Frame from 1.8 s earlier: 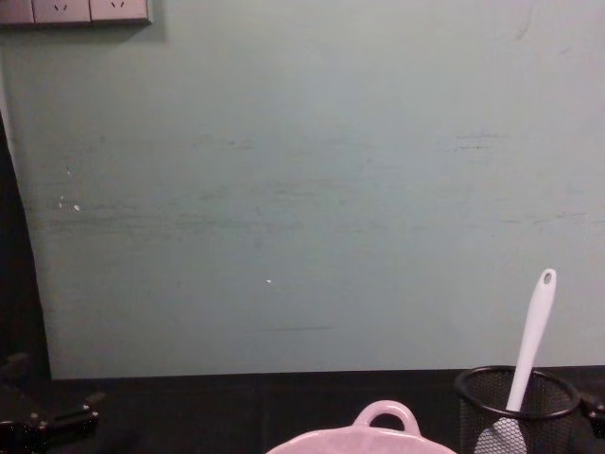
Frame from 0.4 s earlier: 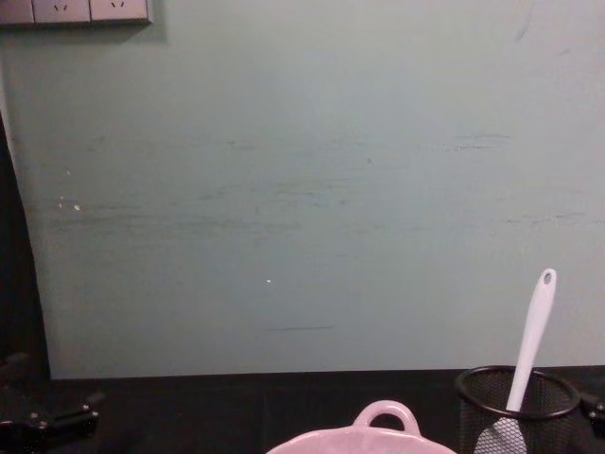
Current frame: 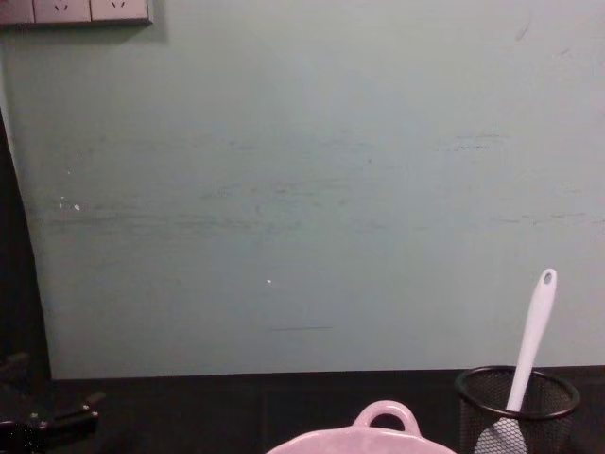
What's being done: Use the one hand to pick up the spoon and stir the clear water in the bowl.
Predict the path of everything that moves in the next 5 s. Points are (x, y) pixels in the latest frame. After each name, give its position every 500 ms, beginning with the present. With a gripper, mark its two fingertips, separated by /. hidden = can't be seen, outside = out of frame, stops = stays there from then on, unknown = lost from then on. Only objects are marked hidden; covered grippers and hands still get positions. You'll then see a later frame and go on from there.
white spatula spoon: (519, 390) (519, 390) (519, 390) (519, 390) (515, 388) (518, 374) (520, 360) (519, 318) (516, 269) (511, 230) (499, 229)
robot's right gripper: outside (583, 348)/outside (526, 293)/(568, 320) (511, 275)/(544, 312) (508, 277)/(531, 303) (519, 272)/(529, 281) (529, 257)/(534, 259) (523, 161)/(529, 161) (517, 110)/(523, 110) stops

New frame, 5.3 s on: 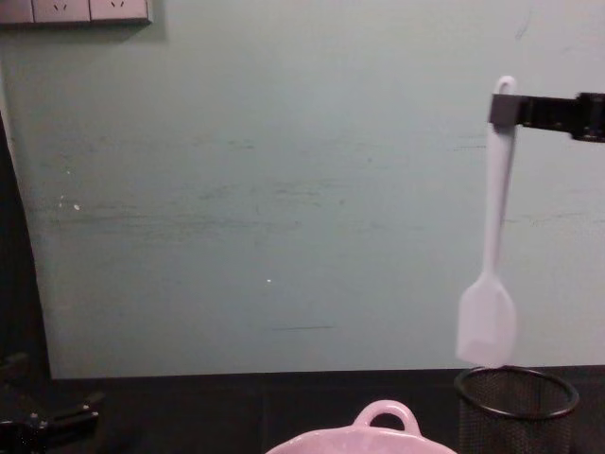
white spatula spoon: (493, 228) (417, 285) (352, 364) (331, 397) (349, 388) (362, 399) (330, 409) (322, 396) (370, 386) (374, 395) (322, 421)
robot's right gripper: (494, 108)/(500, 108) (386, 153)/(393, 151) (336, 251)/(343, 247) (298, 289)/(305, 284) (336, 279)/(343, 275) (370, 278)/(377, 274) (312, 292)/(319, 287) (301, 283)/(309, 279) (375, 268)/(382, 264) (369, 286)/(376, 281) (313, 294)/(321, 288)

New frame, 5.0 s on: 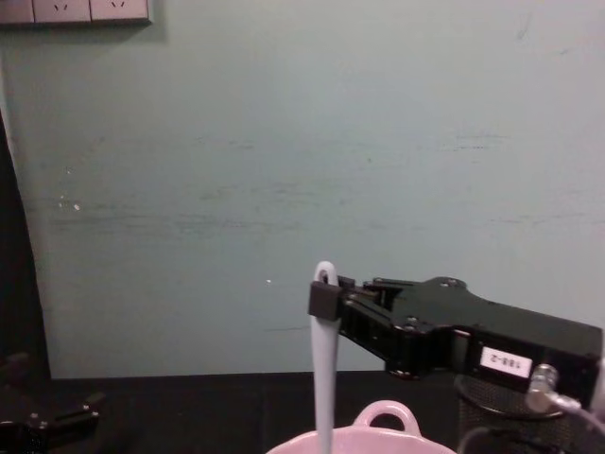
white spatula spoon: (324, 422) (332, 409) (380, 397) (361, 414) (356, 411) (374, 390) (371, 384) (343, 397) (316, 410) (350, 394) (398, 393)
robot's right gripper: (315, 295)/(323, 290) (320, 287)/(328, 283) (386, 273)/(394, 270) (362, 292)/(370, 287) (311, 296)/(319, 291) (337, 286)/(344, 282) (401, 271)/(408, 268) (351, 295)/(358, 291) (297, 293)/(305, 289) (342, 282)/(349, 279) (402, 278)/(409, 275)

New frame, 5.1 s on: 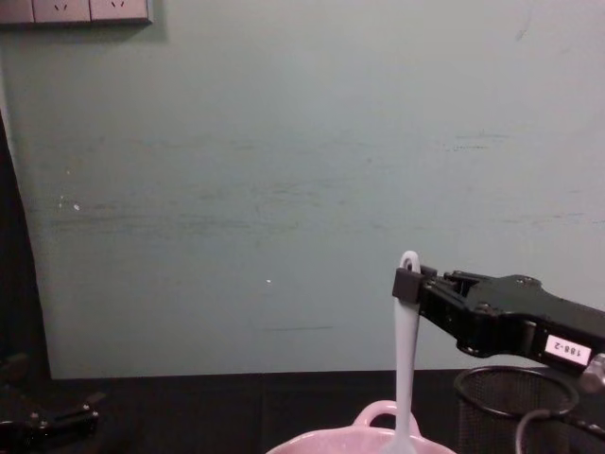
white spatula spoon: (404, 393) (335, 429) (320, 414) (369, 393) (391, 403) (378, 411) (365, 402) (353, 393) (380, 400) (315, 433) (303, 399)
robot's right gripper: (401, 280)/(408, 277) (336, 301)/(344, 297) (301, 296)/(309, 293) (375, 275)/(382, 272) (398, 282)/(405, 278) (334, 307)/(342, 303) (290, 294)/(298, 291) (352, 283)/(359, 280) (387, 279)/(395, 275) (299, 315)/(307, 310) (286, 261)/(295, 257)

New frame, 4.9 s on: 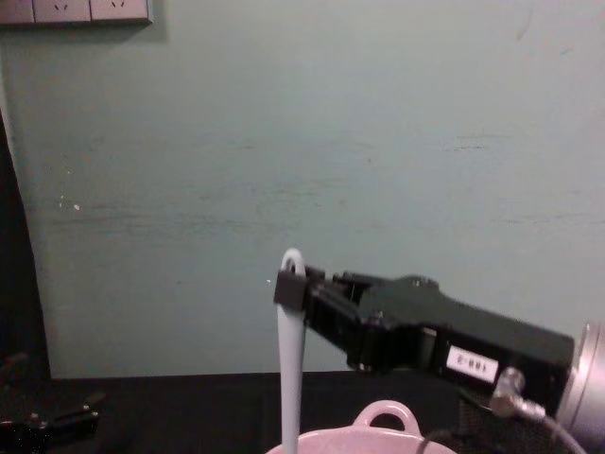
white spatula spoon: (290, 414) (352, 335) (414, 257) (475, 227) (497, 280) (504, 328) (515, 352) (519, 362) (521, 370) (521, 381) (535, 392)
robot's right gripper: (282, 288)/(291, 283) (312, 180)/(321, 177) (413, 114)/(420, 113) (477, 112)/(485, 110) (493, 166)/(500, 164) (504, 214)/(511, 213) (521, 241)/(527, 241) (531, 251)/(537, 252) (534, 259)/(540, 261) (533, 270)/(541, 273) (540, 302)/(570, 311)

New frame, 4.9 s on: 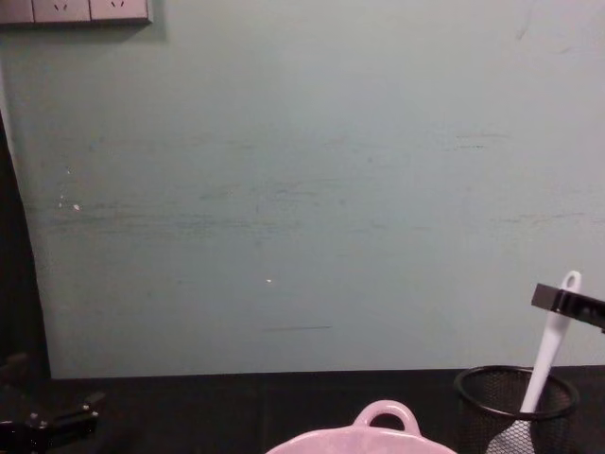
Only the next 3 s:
robot's right gripper: (540, 296)/(566, 304) (545, 311)/(589, 323) outside outside outside stops

